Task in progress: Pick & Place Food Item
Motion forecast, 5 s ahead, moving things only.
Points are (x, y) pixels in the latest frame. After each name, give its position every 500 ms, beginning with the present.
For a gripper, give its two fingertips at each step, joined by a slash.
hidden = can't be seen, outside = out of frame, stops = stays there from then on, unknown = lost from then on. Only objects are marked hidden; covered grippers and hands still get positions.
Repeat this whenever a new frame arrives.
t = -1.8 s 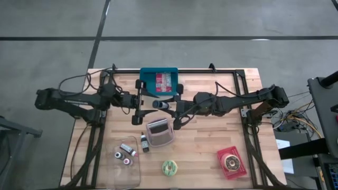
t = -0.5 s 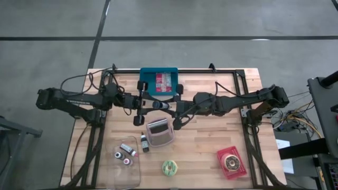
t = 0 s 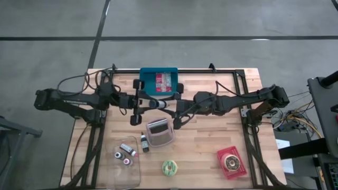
dark bottle with white label: (158, 105) (145, 96) (138, 102) (131, 107) (126, 116) (123, 126) (120, 135) (119, 144) hidden hidden hidden
robot's left gripper: (156, 100)/(156, 107) (142, 94)/(142, 101) (138, 95)/(138, 102) (131, 103)/(130, 109) (126, 110)/(125, 115) (128, 122)/(126, 127) (124, 132)/(122, 135) (126, 141)/(124, 145) (128, 144)/(126, 148) stops
robot's right gripper: (158, 109)/(159, 102) (159, 112)/(159, 104) (159, 112)/(159, 104) (161, 114)/(161, 107) (165, 114)/(166, 107) (170, 114)/(171, 107) (172, 115)/(172, 109) (173, 116)/(174, 110) stops

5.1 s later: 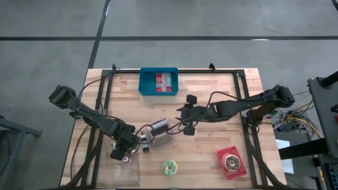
robot's left gripper: (128, 145)/(126, 149) (130, 142)/(128, 149) (135, 142)/(131, 150) (140, 135)/(138, 143) (144, 146)/(139, 153) (147, 152)/(141, 159) (153, 140)/(151, 148) (150, 133)/(150, 141) (140, 122)/(140, 131) (135, 117)/(135, 126) (134, 117)/(134, 126)
robot's right gripper: (176, 117)/(177, 111) (176, 115)/(177, 109) (177, 115)/(178, 108) (179, 109)/(181, 103) (180, 114)/(182, 108) (182, 126)/(183, 119) (181, 149)/(181, 142) (175, 159)/(175, 152) (174, 159)/(174, 154) (172, 160)/(173, 150) (170, 164)/(172, 154)

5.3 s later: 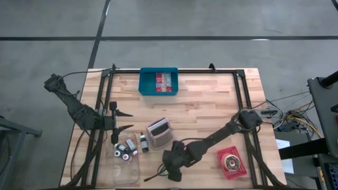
robot's right gripper: (168, 167)/(170, 157) (170, 168)/(172, 157) (170, 167)/(172, 158) (171, 167)/(172, 160) (172, 164)/(172, 164) (172, 164)/(172, 164) (175, 160)/(175, 160) (182, 151)/(182, 151) (196, 144)/(196, 144) (209, 145)/(209, 145) (224, 149)/(224, 149)

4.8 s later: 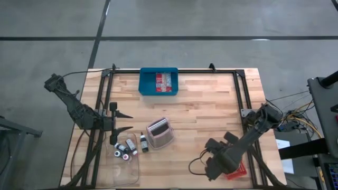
robot's left gripper: (133, 118)/(133, 127) (133, 118)/(133, 127) (133, 118)/(133, 127) (133, 118)/(133, 127) (133, 118)/(133, 127) (133, 119)/(133, 128) (133, 119)/(133, 128) (133, 119)/(133, 128) (136, 131)/(134, 139) (144, 147)/(140, 154) (150, 149)/(145, 155)
robot's right gripper: (219, 147)/(219, 147) (231, 153)/(231, 153) (236, 160)/(236, 160) (235, 163)/(235, 162) (234, 163)/(236, 160) (233, 165)/(238, 158) (234, 163)/(239, 157) (229, 159)/(234, 153) (215, 151)/(220, 144) (211, 147)/(215, 139) (211, 147)/(215, 139)

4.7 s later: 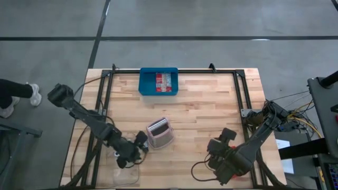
dark bottle with white label: hidden hidden hidden (115, 146) (116, 145) (116, 145) (116, 145) (114, 146) (117, 147) (121, 147) (124, 147)
dark bottle with white label: (144, 143) hidden hidden hidden hidden hidden hidden hidden hidden hidden (144, 128)
clear plastic tray: (123, 160) (118, 159) (114, 159) (111, 158) (113, 157) (113, 157) (113, 157) (113, 155) (115, 155) (117, 154) (119, 154)
pink container with metal top: (160, 134) (162, 132) (164, 131) (166, 129) stops
small bottle with pink tip: hidden hidden hidden (122, 162) (118, 161) (118, 161) (118, 161) (128, 168) (130, 167) (133, 166) (135, 164)
small bottle with dark tip: (119, 154) (116, 153) (112, 153) (110, 152) (111, 151) (111, 151) (111, 151) (126, 160) (128, 160) (130, 157) (132, 155)
robot's left gripper: (147, 152)/(142, 158) (151, 150)/(145, 156) (147, 147)/(141, 152) (146, 145)/(139, 150) (148, 144)/(142, 148) (147, 145)/(141, 149) (147, 146)/(141, 150) (147, 142)/(142, 145) (149, 139)/(146, 141) (151, 136)/(148, 138) (151, 131)/(149, 133)

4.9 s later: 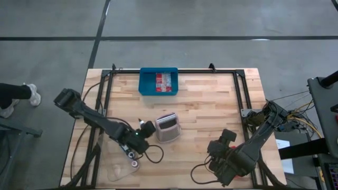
dark bottle with white label: (144, 128) hidden hidden hidden hidden hidden hidden (115, 152) stops
small bottle with pink tip: (135, 164) (135, 164) (135, 164) (135, 164) (135, 164) (140, 158) stops
small bottle with dark tip: (132, 155) (132, 155) (132, 155) (132, 155) (132, 155) (136, 150) stops
robot's left gripper: (152, 133)/(150, 135) (140, 125)/(138, 128) (123, 138)/(121, 141) (122, 150)/(120, 153) (124, 152)/(122, 155) (125, 147)/(120, 155) (123, 149)/(119, 158) (117, 161)/(105, 169) (109, 152)/(97, 159) (109, 151)/(98, 158) (118, 145)/(108, 154)
robot's right gripper: (211, 150)/(215, 142) (212, 150)/(215, 142) (212, 150)/(215, 142) (211, 150)/(215, 142) (211, 151)/(215, 142) (210, 151)/(213, 142) (209, 151)/(212, 142) (219, 177)/(215, 164) (238, 173)/(231, 161) (246, 169)/(237, 160) (241, 161)/(233, 153)

